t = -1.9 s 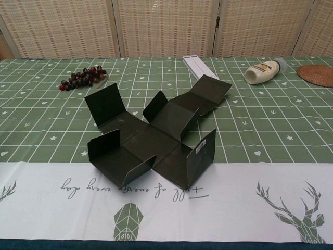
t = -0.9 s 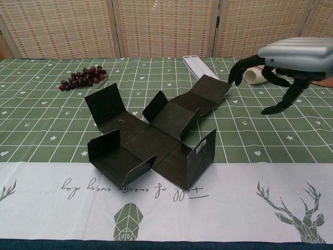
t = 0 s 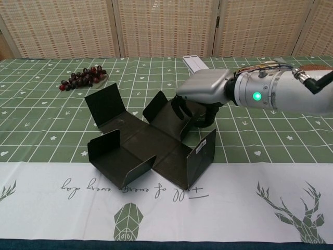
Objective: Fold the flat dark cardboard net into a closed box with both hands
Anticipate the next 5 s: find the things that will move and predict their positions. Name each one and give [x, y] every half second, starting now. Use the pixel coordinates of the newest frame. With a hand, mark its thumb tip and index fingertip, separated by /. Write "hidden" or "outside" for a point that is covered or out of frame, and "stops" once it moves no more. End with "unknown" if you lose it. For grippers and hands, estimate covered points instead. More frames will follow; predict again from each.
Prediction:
dark cardboard box: [156, 135] [159, 136] [163, 133] [164, 131] [164, 131] [164, 131] [164, 131] [164, 131] [162, 128] [163, 126] [166, 126]
left robot hand: outside outside outside outside outside outside outside outside outside [29, 117]/[38, 71] [67, 130]/[79, 82]
right robot hand: [195, 124]/[182, 118] [197, 127]/[186, 122] [200, 125]/[191, 118] [197, 128]/[181, 116] [221, 116]/[190, 74] [229, 123]/[196, 89] [219, 128]/[186, 98] [217, 128]/[184, 99] [214, 123]/[188, 97] [214, 122]/[191, 89] [217, 123]/[195, 88]

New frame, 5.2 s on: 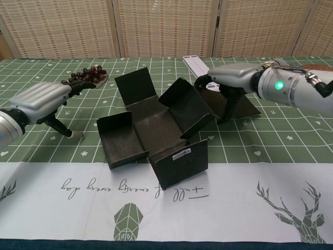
dark cardboard box: [166, 126] [169, 126] [171, 127] [171, 128] [172, 130] [174, 132] [176, 132] [173, 131] [169, 130] [167, 130] [159, 123]
left robot hand: [83, 135]/[95, 86] [108, 139]/[118, 90] [126, 130]/[127, 77] [131, 131]/[131, 82] [136, 139]/[137, 92] [142, 143]/[143, 100] [149, 144]/[149, 103] [154, 143]/[150, 105] [155, 142]/[150, 107] [153, 143]/[148, 109] [144, 137]/[139, 105]
right robot hand: [219, 123]/[196, 87] [219, 123]/[197, 90] [215, 121]/[187, 87] [211, 115]/[174, 88] [210, 112]/[167, 90] [208, 110]/[160, 93] [208, 110]/[160, 94] [203, 107]/[155, 93] [195, 105]/[145, 93] [193, 106]/[138, 90] [197, 99]/[144, 73]

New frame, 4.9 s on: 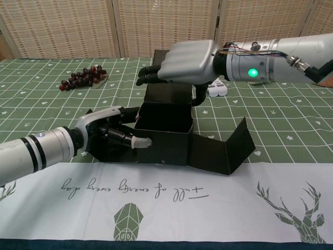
dark cardboard box: [165, 127] [133, 105] [104, 73] [105, 56] [109, 66] [116, 86] [119, 97] [124, 107] [130, 119] [132, 128] [132, 129]
left robot hand: [151, 142]/[146, 109] [116, 118]/[112, 89] [87, 79]/[83, 61] [87, 55]/[82, 48] [88, 71]/[84, 57] [93, 99]/[96, 74] [98, 112]/[102, 82] [106, 122]/[111, 89] [114, 137]/[120, 100] [118, 148]/[125, 108] [119, 149]/[126, 109]
right robot hand: [193, 104]/[137, 84] [213, 76]/[169, 30] [238, 76]/[212, 12] [200, 86]/[183, 16] [186, 82]/[164, 1] [180, 82]/[155, 2] [182, 87]/[148, 12] [168, 101]/[129, 36] [164, 124]/[122, 79] [162, 138]/[122, 106] [161, 143]/[124, 113]

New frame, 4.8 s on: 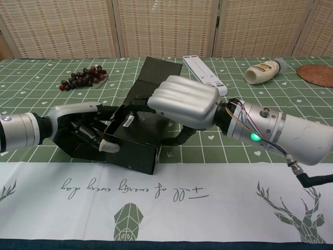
dark cardboard box: [132, 129] [133, 130] [134, 129] [136, 129] [138, 127] [138, 127] [138, 127] [137, 127] [130, 128] [125, 128] [123, 128]
left robot hand: [119, 148]/[126, 109] [120, 149]/[127, 109] [121, 150]/[128, 110] [123, 150]/[129, 110] [125, 151]/[130, 111] [127, 151]/[129, 110] [120, 147]/[127, 105] [101, 134]/[115, 90] [88, 126]/[103, 81] [82, 126]/[99, 81] [82, 129]/[99, 83]
right robot hand: [161, 142]/[124, 111] [160, 144]/[125, 115] [160, 145]/[127, 120] [161, 146]/[135, 126] [163, 145]/[142, 128] [169, 137]/[137, 116] [187, 123]/[146, 87] [208, 129]/[171, 89] [187, 127]/[155, 93] [178, 129]/[149, 89] [172, 140]/[151, 95]

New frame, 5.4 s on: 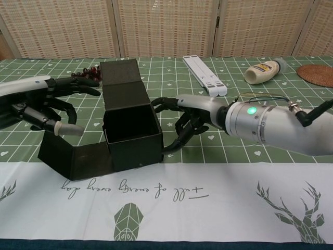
dark cardboard box: [123, 128] [119, 123] [128, 106] [152, 63] [152, 36] [136, 54] [128, 77] [128, 99] [135, 115] [140, 124] [142, 126]
left robot hand: [83, 131]/[99, 85] [74, 119]/[88, 75] [56, 91]/[61, 46] [32, 61]/[23, 9] [40, 57]/[29, 3] [61, 53]/[53, 2] [76, 67]/[72, 10] [95, 97]/[98, 40] [107, 129]/[120, 85] [115, 143]/[132, 113] [119, 152]/[133, 119]
right robot hand: [162, 152]/[150, 104] [148, 149]/[145, 102] [150, 130]/[156, 90] [170, 84]/[184, 61] [169, 61]/[189, 49] [152, 81]/[173, 62] [143, 104]/[160, 76] [142, 126]/[153, 90] [149, 143]/[154, 104] [155, 155]/[157, 111] [159, 160]/[159, 113]

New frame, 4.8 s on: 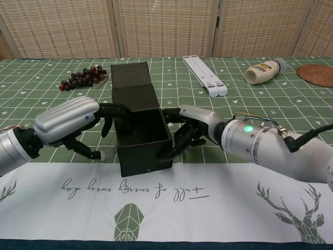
dark cardboard box: [141, 126] [144, 127] [145, 127] [145, 127] [144, 125] [147, 118] [150, 116] [150, 116] [150, 116] [149, 116] [144, 117]
left robot hand: [118, 151]/[132, 118] [122, 154]/[133, 121] [125, 154]/[137, 128] [126, 153]/[139, 129] [122, 151]/[139, 115] [104, 146]/[127, 91] [93, 135]/[113, 79] [87, 127]/[95, 67] [86, 136]/[91, 83] [82, 142]/[87, 91] [85, 142]/[91, 93]
right robot hand: [158, 159]/[158, 113] [161, 161]/[160, 114] [162, 161]/[161, 114] [161, 161]/[160, 113] [159, 158]/[159, 111] [160, 149]/[163, 103] [173, 142]/[170, 95] [199, 86]/[195, 35] [200, 107]/[190, 54] [180, 124]/[169, 71] [174, 116]/[167, 59]

